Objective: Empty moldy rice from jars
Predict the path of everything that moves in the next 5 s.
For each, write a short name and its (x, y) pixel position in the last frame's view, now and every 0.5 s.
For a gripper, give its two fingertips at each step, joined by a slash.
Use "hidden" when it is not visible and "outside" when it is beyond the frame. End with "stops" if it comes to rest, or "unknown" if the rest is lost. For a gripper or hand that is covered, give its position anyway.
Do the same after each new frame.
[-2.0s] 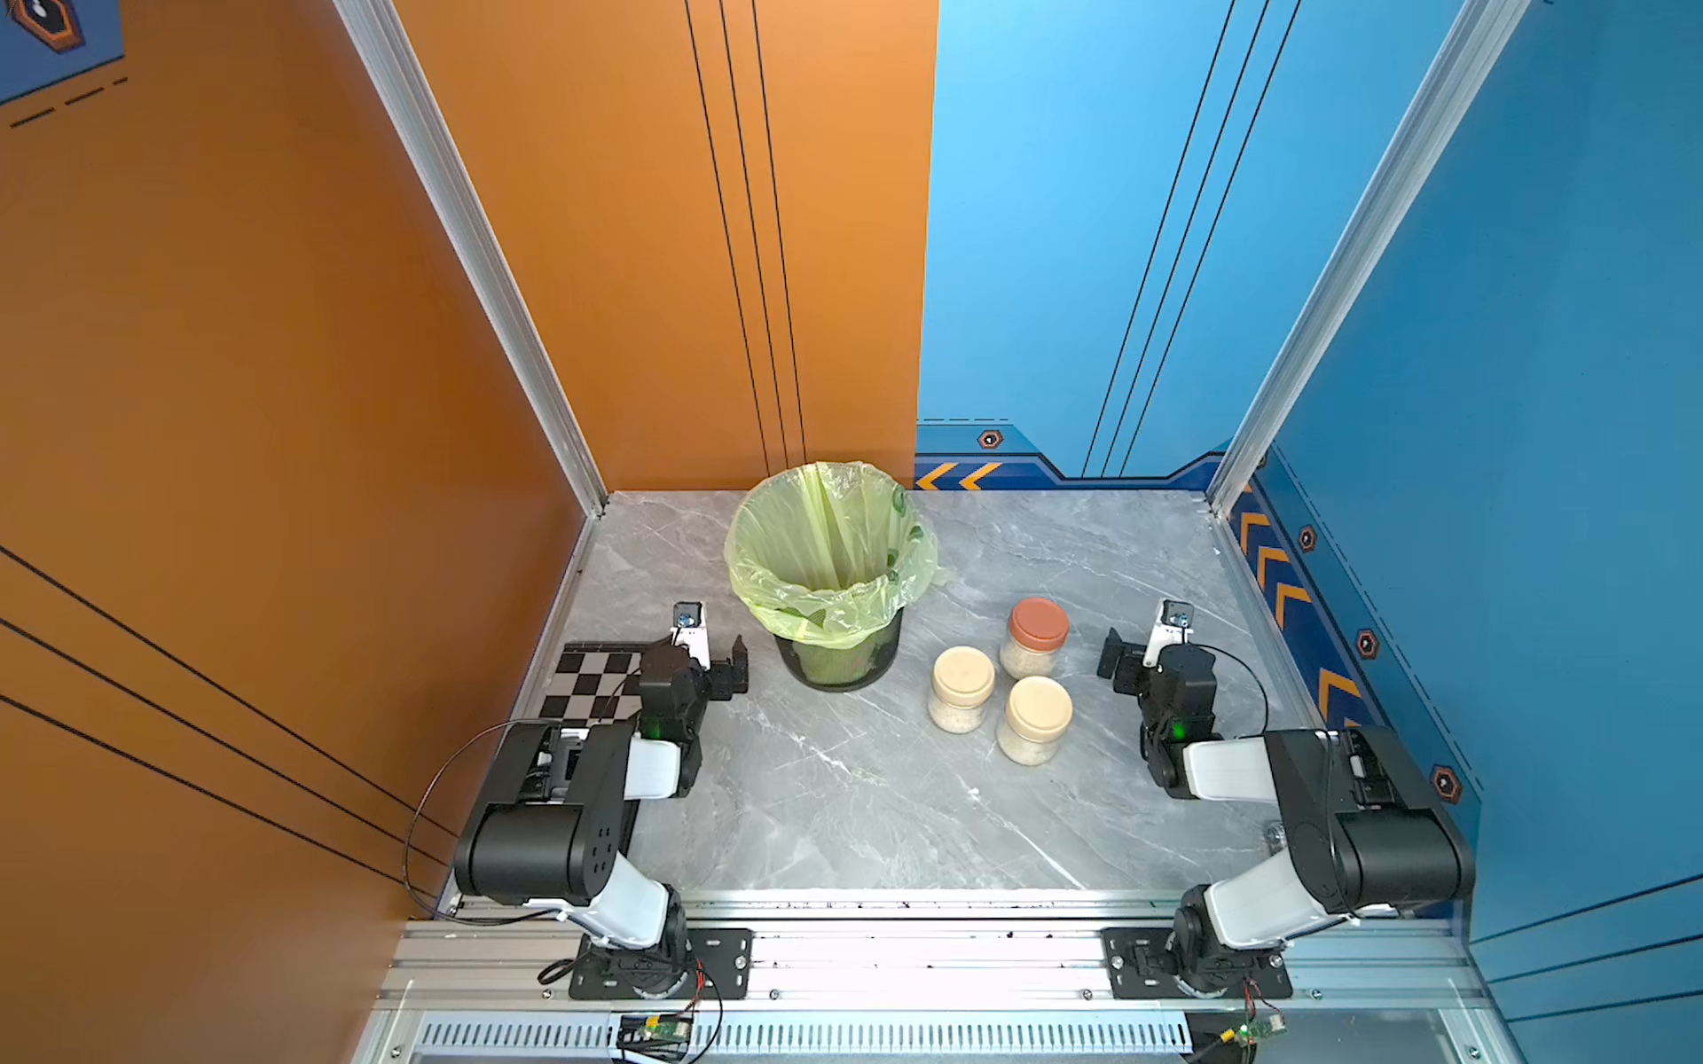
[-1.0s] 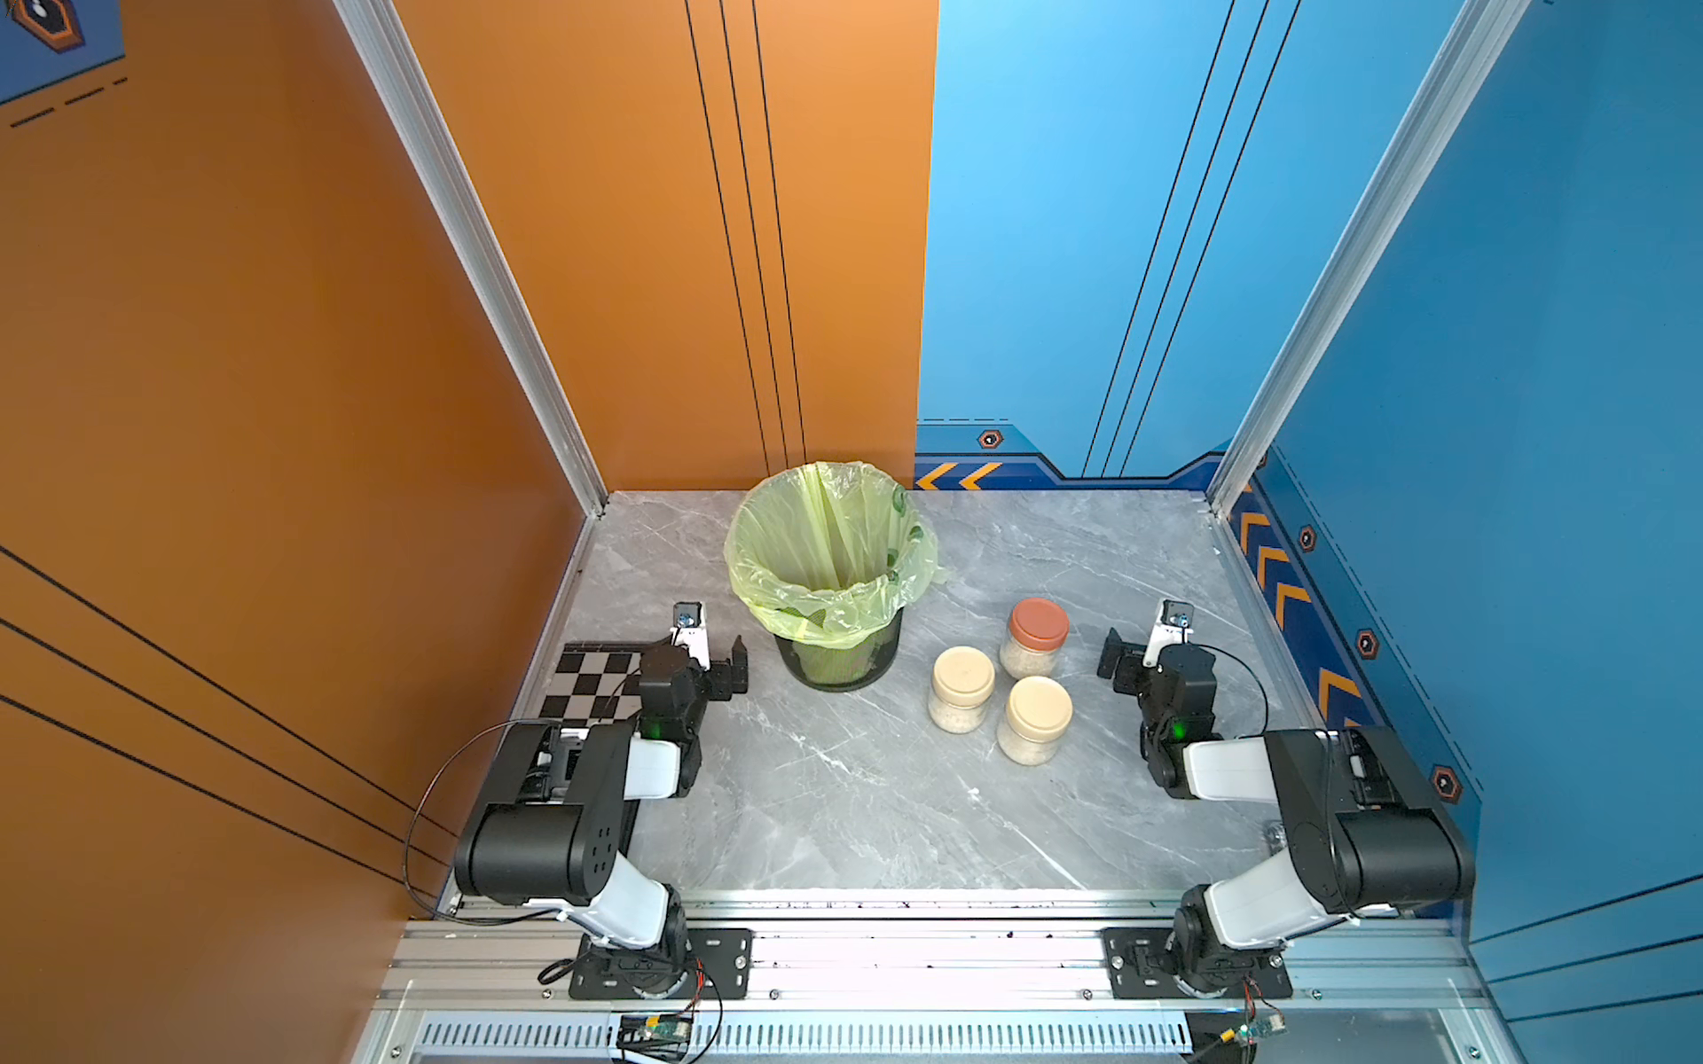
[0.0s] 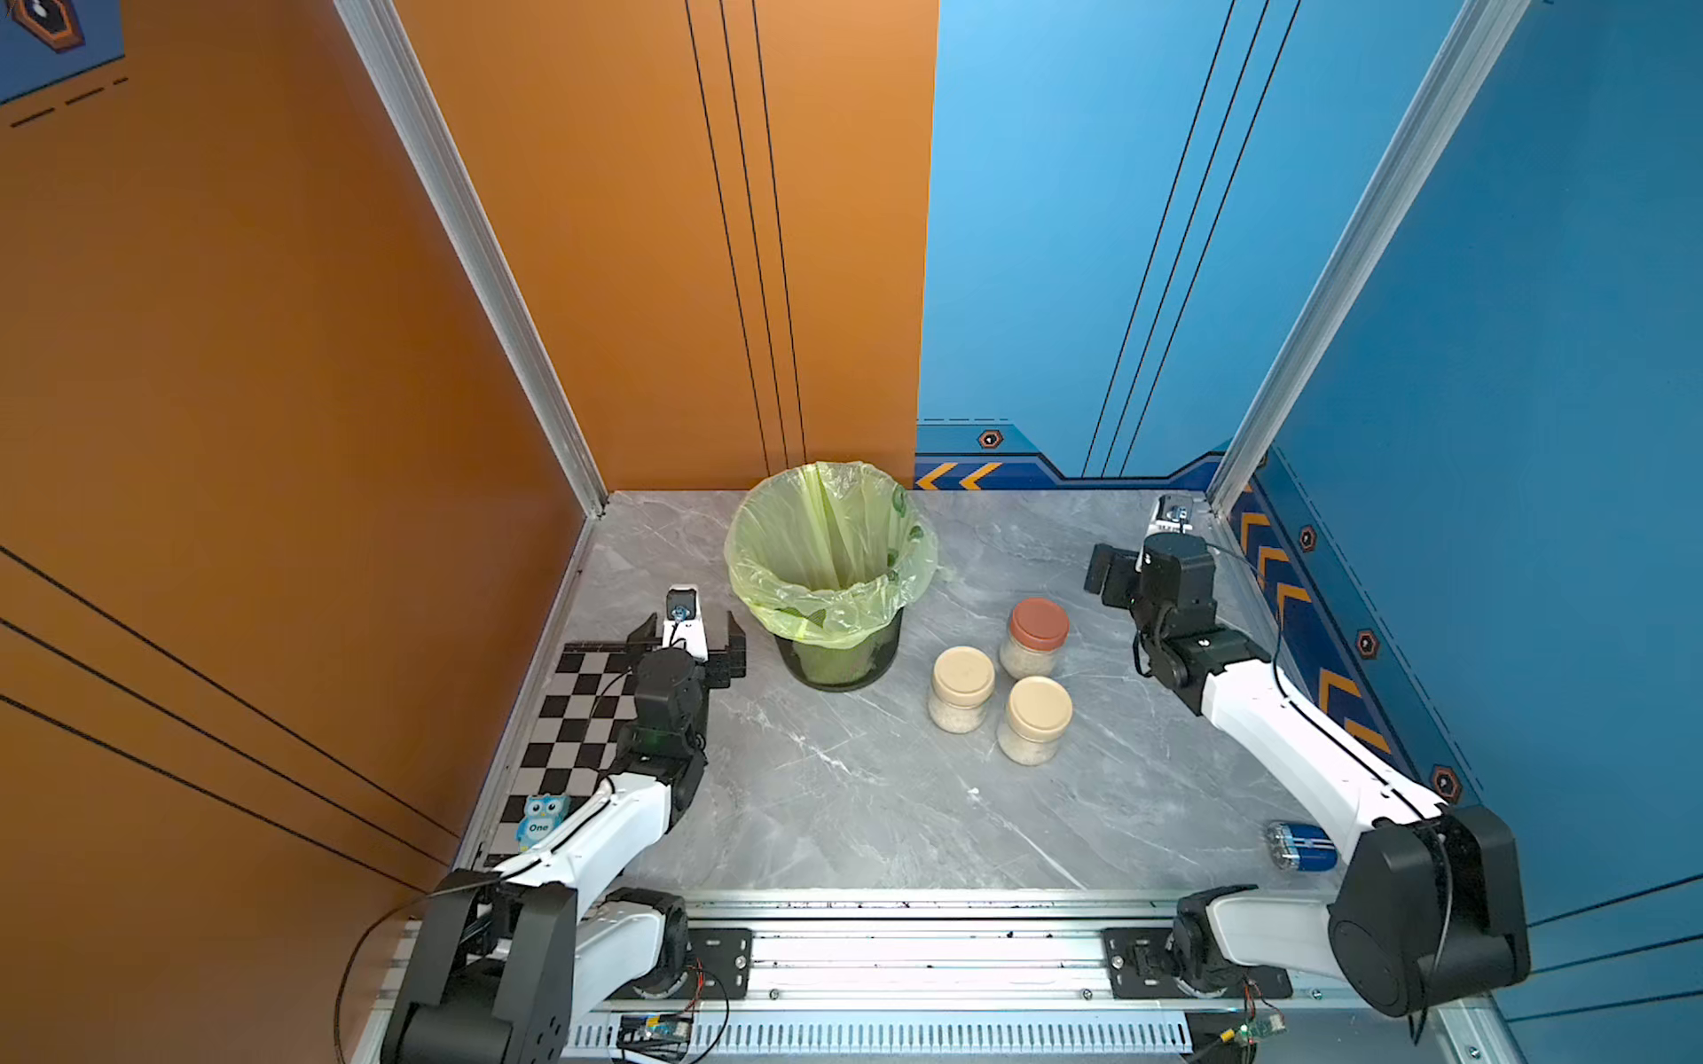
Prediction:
robot's left gripper: (658, 618)/(730, 617) (682, 629)/(757, 635) (732, 663)/(806, 686) (846, 692)/(909, 743) (883, 688)/(941, 744) (880, 684)/(937, 739) (884, 685)/(941, 734) (874, 663)/(933, 710) (871, 646)/(931, 686) (887, 643)/(946, 683) (907, 634)/(962, 676)
robot's right gripper: (1102, 549)/(1175, 562) (1063, 569)/(1138, 578) (1046, 605)/(1123, 614) (1018, 618)/(1091, 623) (1015, 611)/(1084, 617) (1007, 621)/(1074, 626) (1002, 637)/(1067, 642) (997, 636)/(1061, 640) (1001, 636)/(1055, 641) (1013, 616)/(1070, 624) (1016, 598)/(1076, 605)

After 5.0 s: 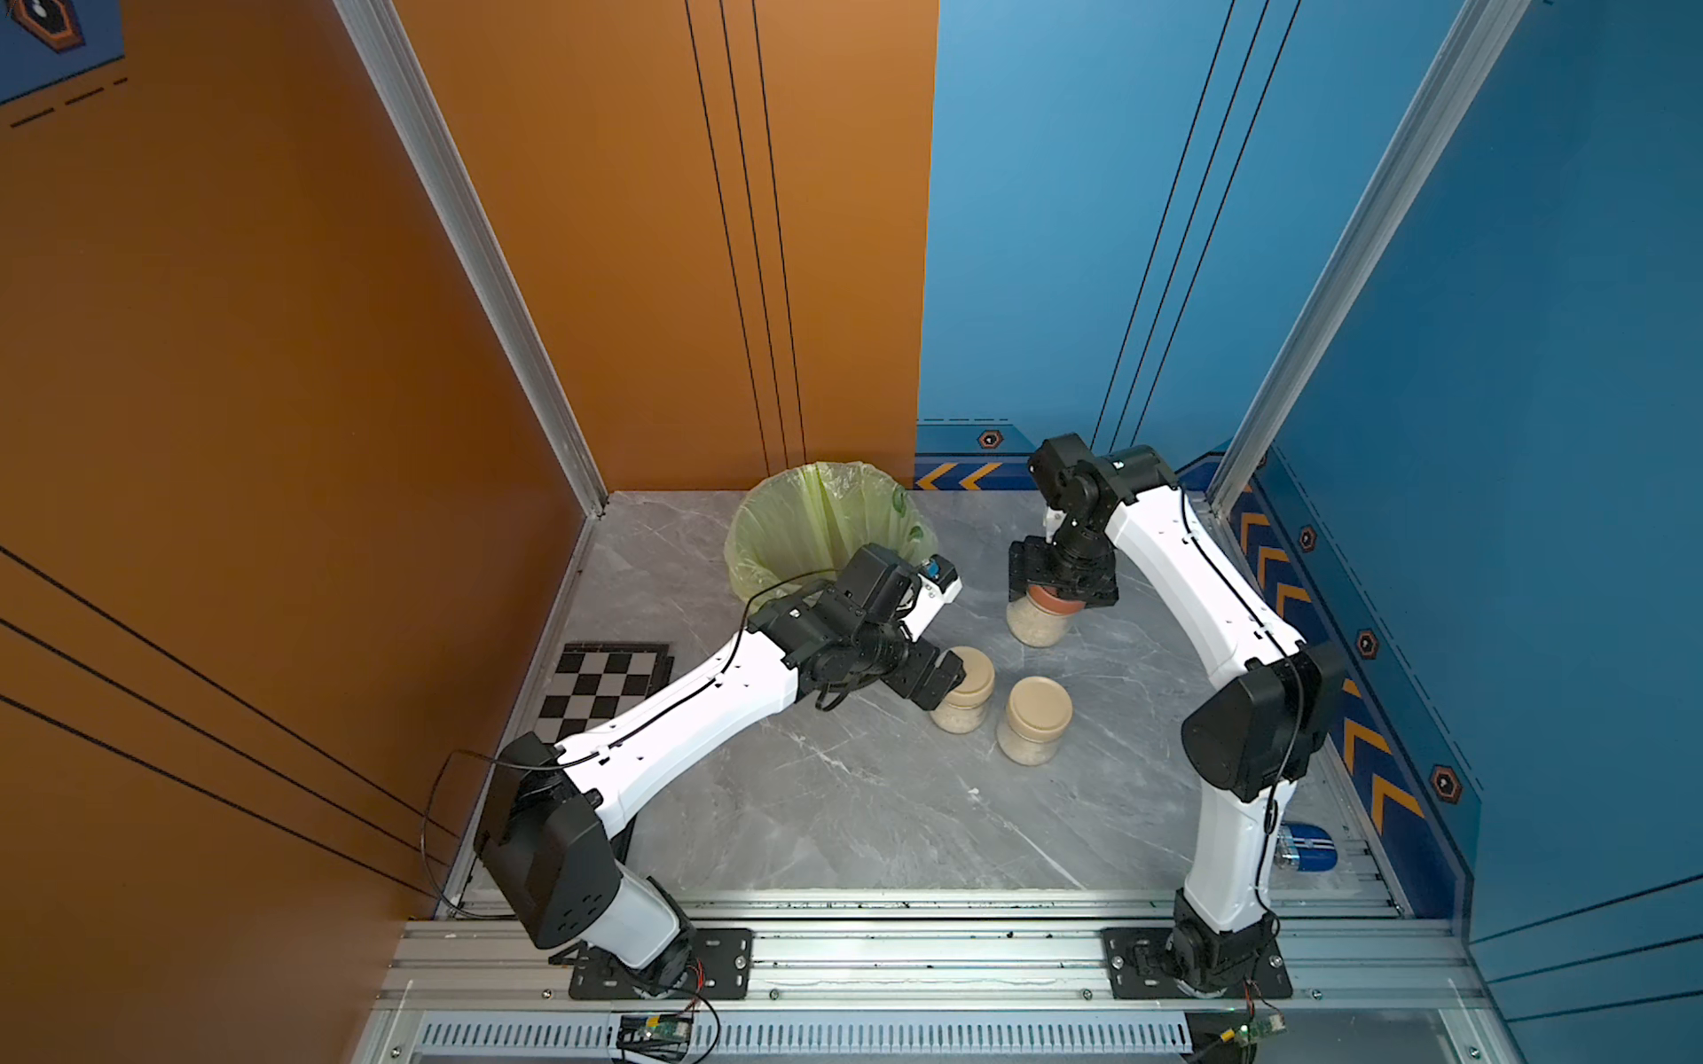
clear rice jar: (1040, 614) (1010, 629) (971, 646) (933, 662) (922, 658) (909, 651) (899, 646) (882, 634) (875, 627) (868, 621) (865, 618)
red jar lid: (1054, 593) (1035, 605) (1003, 622) (971, 638) (962, 634) (951, 626) (940, 619) (917, 606) (903, 596) (888, 585) (882, 582)
robot's left gripper: (907, 636)/(962, 677) (906, 634)/(955, 691) (911, 635)/(953, 702) (915, 625)/(958, 693) (903, 619)/(949, 682) (899, 626)/(935, 675) (887, 615)/(929, 663) (855, 612)/(901, 645) stops
robot's right gripper: (1015, 598)/(1076, 606) (986, 609)/(1047, 620) (922, 636)/(980, 647) (902, 650)/(958, 664) (892, 641)/(946, 654) (881, 637)/(934, 650) (871, 633)/(932, 649) (864, 645)/(924, 658) (895, 600)/(955, 614) (873, 579)/(932, 597) (863, 569)/(922, 589)

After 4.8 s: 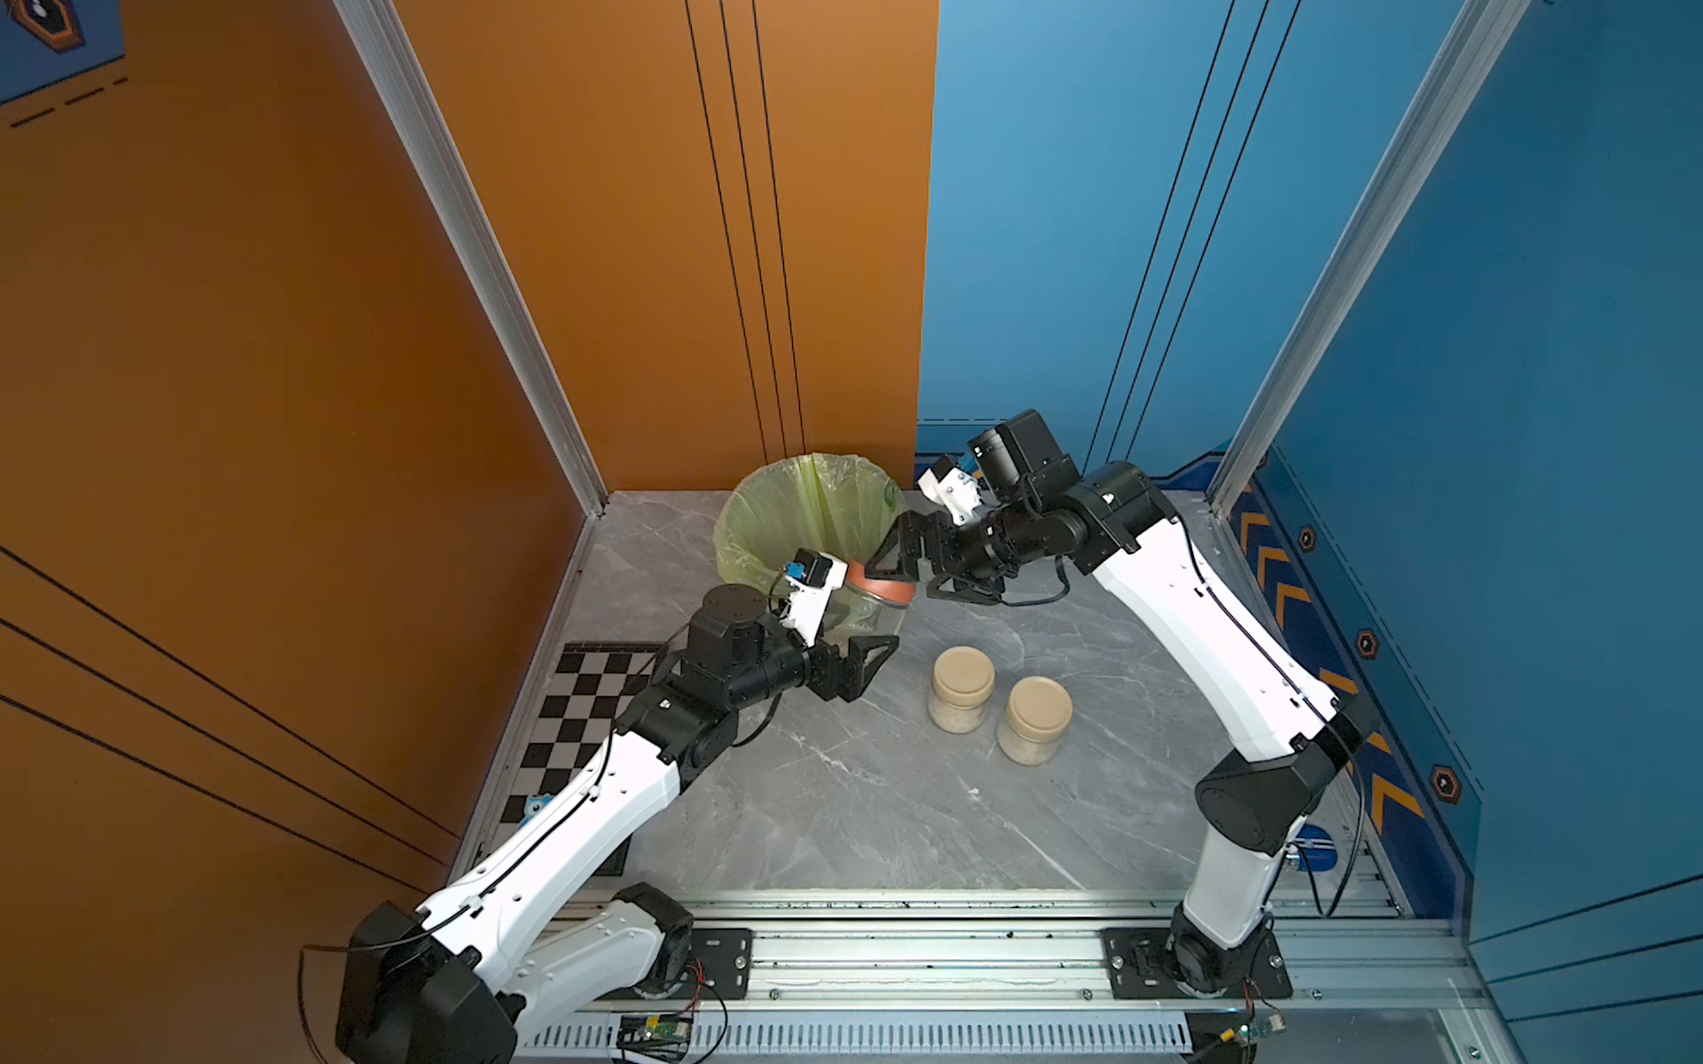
clear rice jar: (865, 617) (865, 620) (868, 620) (873, 625) (873, 612) (866, 610) (863, 609) (860, 605) (860, 598) (860, 590) (855, 576)
red jar lid: (881, 580) (884, 585) (886, 585) (894, 593) (915, 548) (978, 550) (1028, 578) (1068, 601) (1097, 624) stops
robot's right gripper: (868, 572)/(926, 592) (855, 573)/(914, 593) (856, 570)/(905, 588) (867, 578)/(910, 589) (898, 532)/(937, 548) (960, 525)/(999, 548) (1005, 562)/(1051, 583) (1049, 578)/(1098, 598) (1077, 614)/(1126, 635) (1082, 614)/(1140, 639) (1064, 592)/(1125, 610)

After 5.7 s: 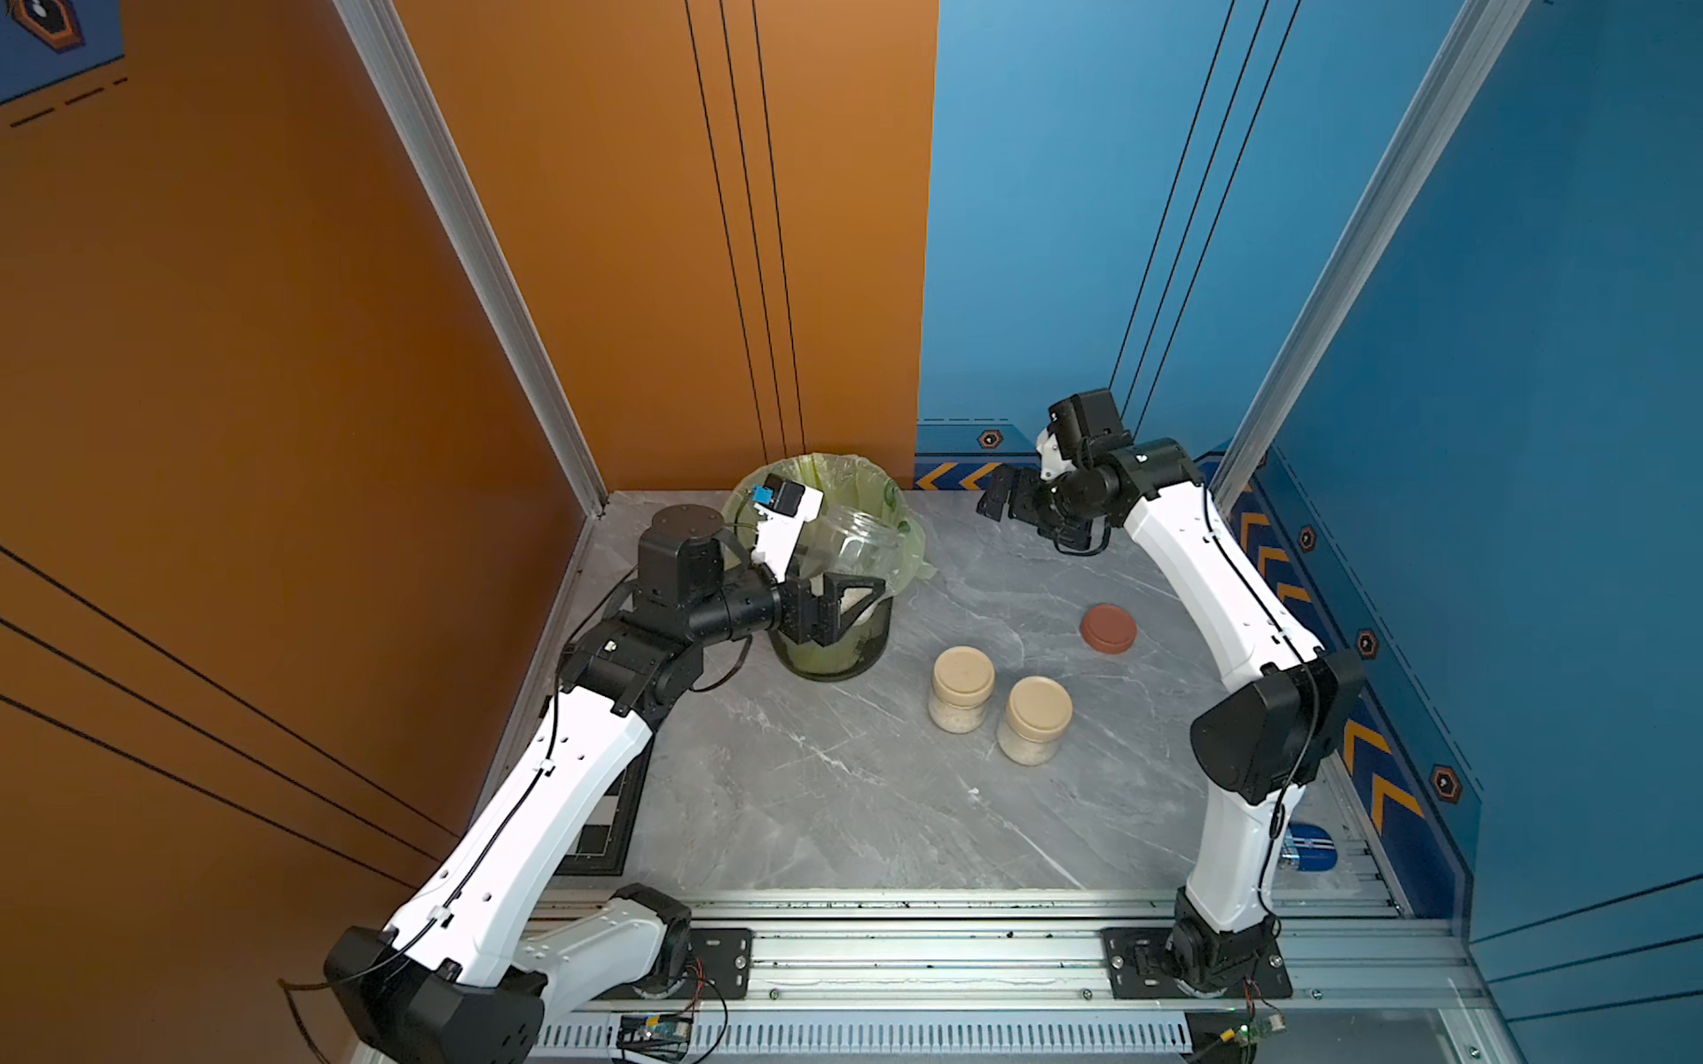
clear rice jar: (846, 553) (829, 533) (817, 507) (816, 484) (823, 476) (831, 476) (838, 476) (833, 474) (828, 472) (821, 471) (810, 468)
robot's left gripper: (835, 559)/(881, 586) (810, 541)/(857, 561) (803, 525)/(851, 541) (806, 495)/(853, 506) (817, 489)/(864, 500) (825, 489)/(873, 503) (825, 470)/(881, 494) (825, 453)/(883, 481) (807, 454)/(869, 481) (802, 447)/(864, 473) (803, 446)/(857, 467)
robot's right gripper: (980, 509)/(1040, 531) (924, 475)/(983, 504) (885, 446)/(935, 484) (844, 439)/(892, 473) (805, 461)/(855, 490) (808, 461)/(851, 486) (823, 435)/(858, 474) (820, 426)/(847, 479) (810, 425)/(833, 483) stops

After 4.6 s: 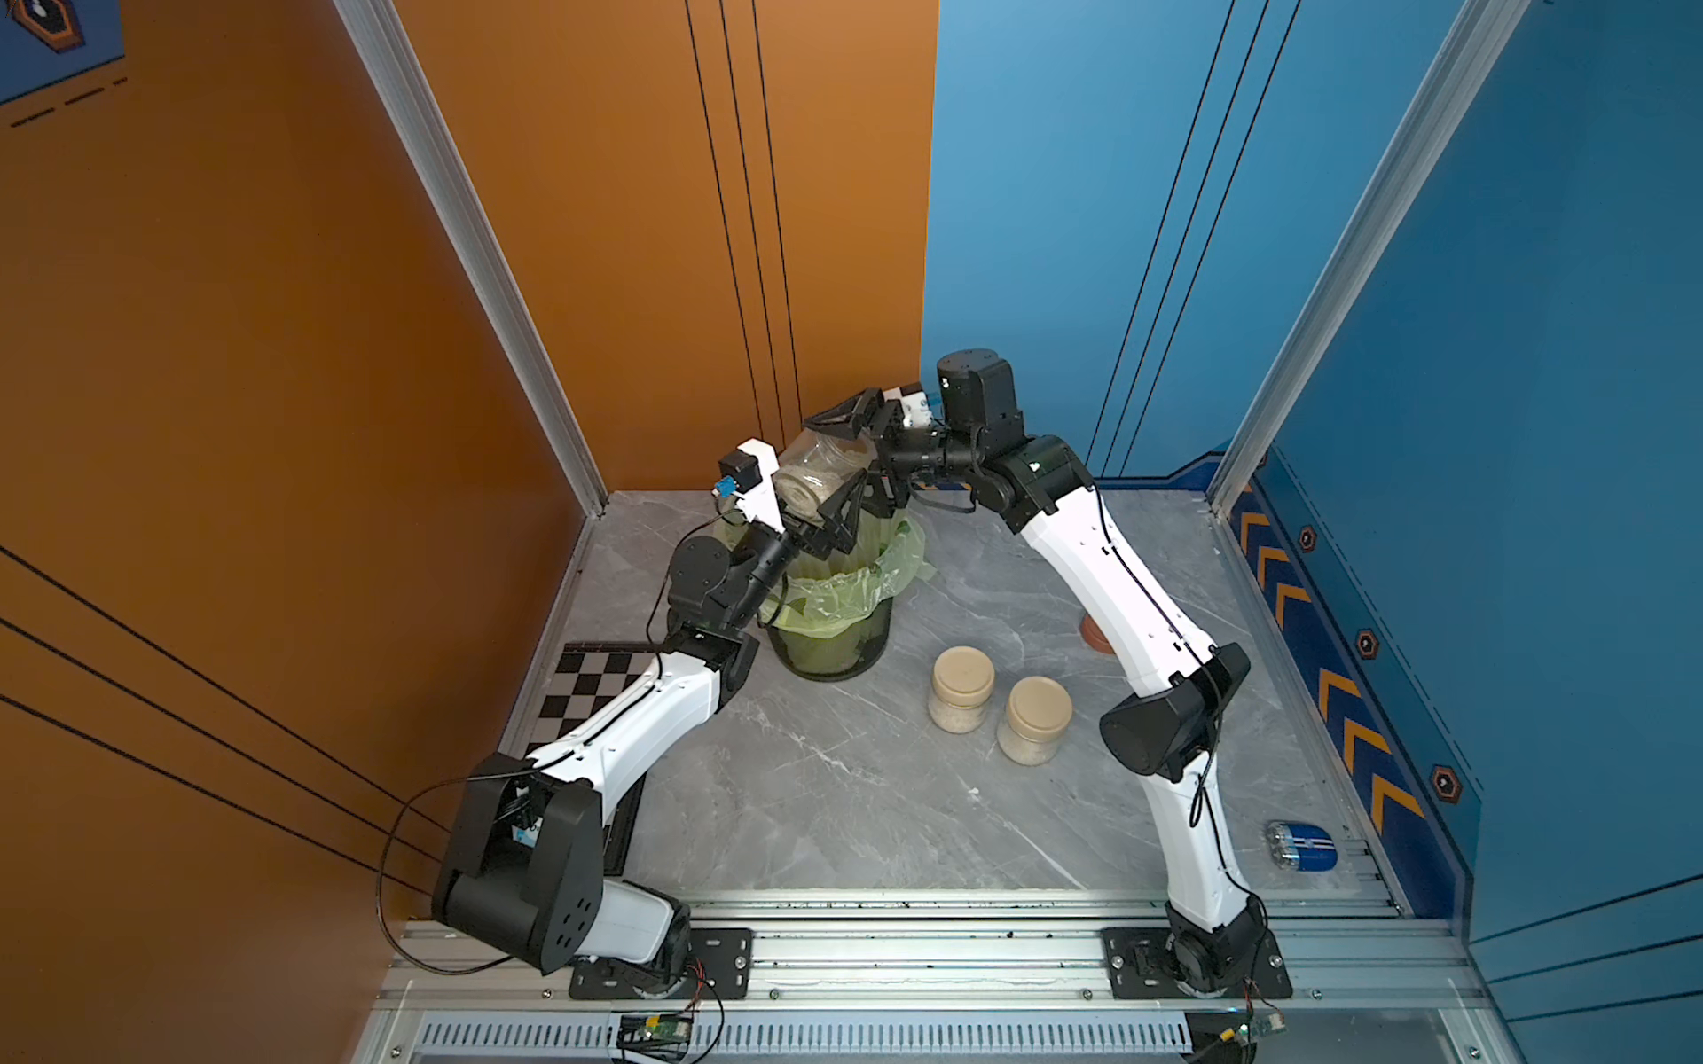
clear rice jar: (820, 471) (806, 468) (784, 468) (779, 482) (772, 493) (762, 484) (764, 460) (795, 490) (804, 505) (790, 485) (832, 486)
robot's left gripper: (801, 446)/(863, 472) (803, 446)/(857, 467) (765, 457)/(818, 468) (764, 478)/(818, 485) (756, 488)/(814, 491) (744, 497)/(806, 498) (730, 468)/(796, 464) (763, 509)/(827, 506) (779, 521)/(835, 501) (785, 500)/(823, 456) (778, 485)/(845, 486)
robot's right gripper: (805, 426)/(828, 483) (805, 421)/(828, 482) (821, 430)/(851, 490) (839, 442)/(881, 486) (849, 458)/(901, 484) (846, 480)/(903, 494) (847, 486)/(905, 499) (861, 510)/(919, 523) (876, 500)/(933, 516) (879, 493)/(934, 513) (892, 489)/(946, 510)

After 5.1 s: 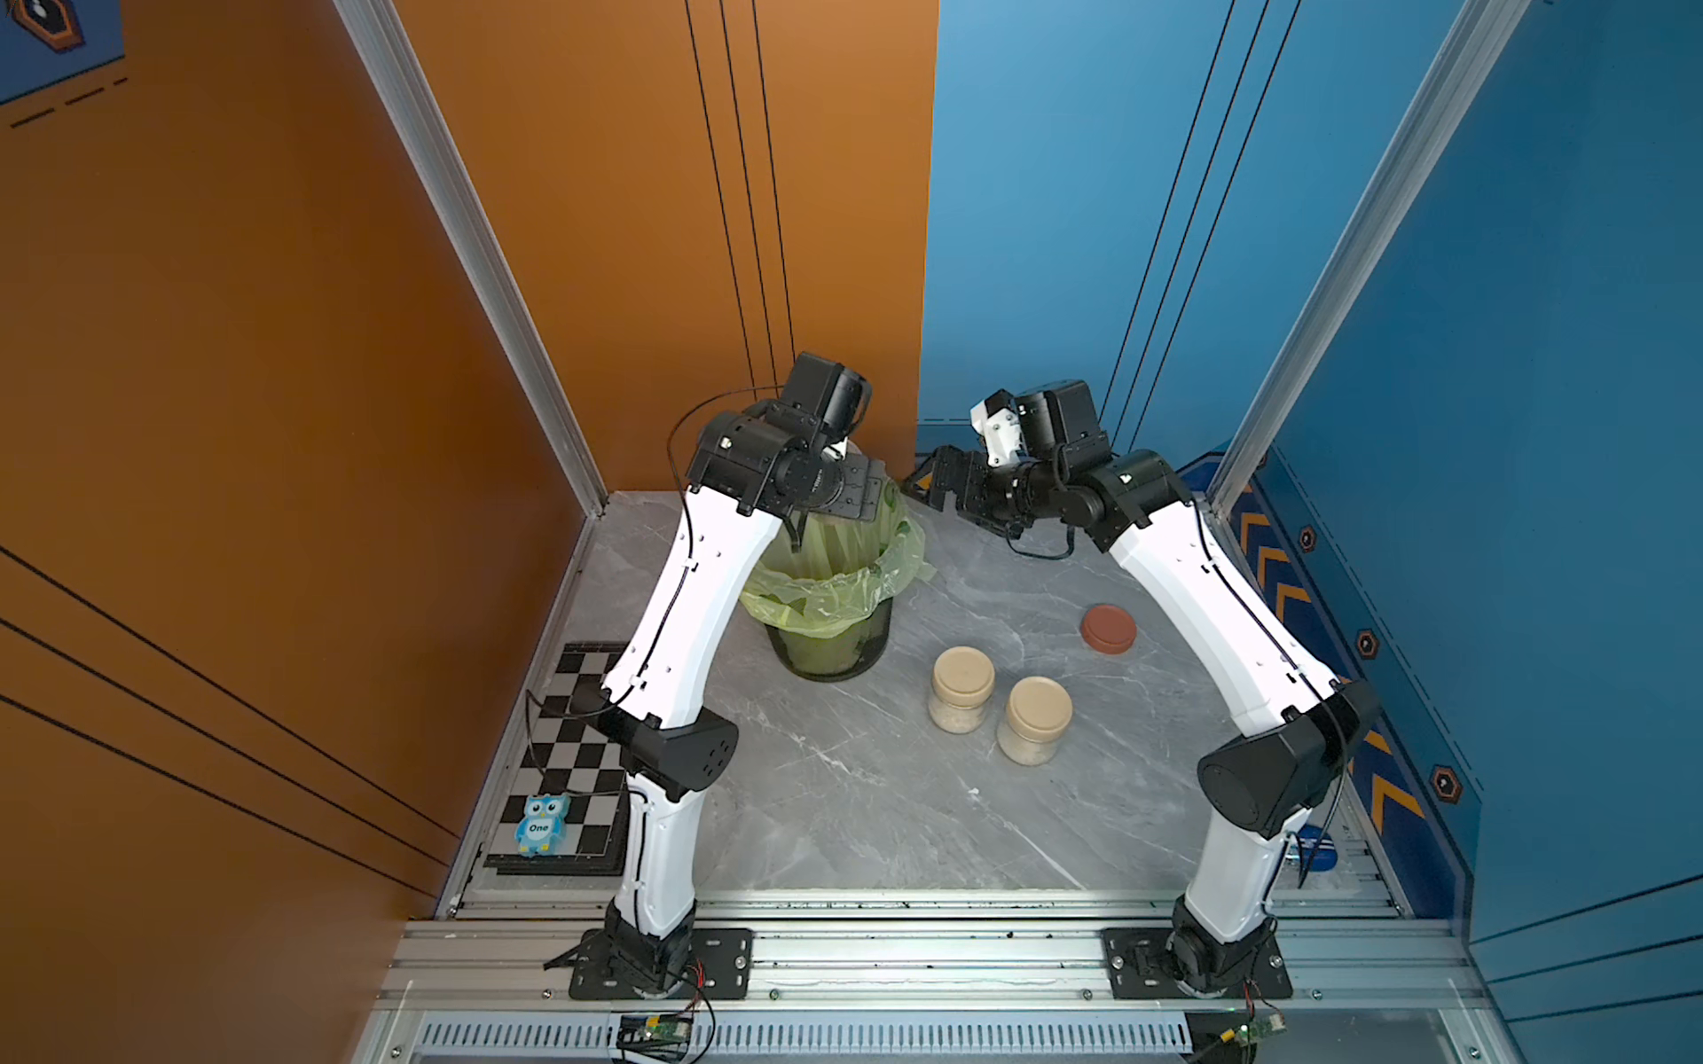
clear rice jar: (843, 487) (815, 493) (802, 487) (810, 446) (805, 453) (799, 439) (798, 436) (804, 461) (811, 478) (823, 461) (841, 463)
robot's left gripper: (795, 478)/(863, 489) (783, 468)/(851, 485) (775, 517)/(835, 499) (792, 461)/(826, 412) (801, 476)/(832, 424) (795, 435)/(868, 435) (747, 487)/(812, 477) (780, 500)/(838, 487) (789, 484)/(845, 482) (804, 452)/(856, 462) (833, 449)/(885, 466)
robot's right gripper: (903, 487)/(957, 510) (915, 488)/(968, 513) (903, 494)/(956, 519) (901, 498)/(954, 523) (901, 498)/(955, 522) (908, 498)/(961, 523) (912, 498)/(965, 523) (907, 465)/(956, 500) (881, 452)/(923, 505) (867, 436)/(899, 503) (852, 415)/(874, 488)

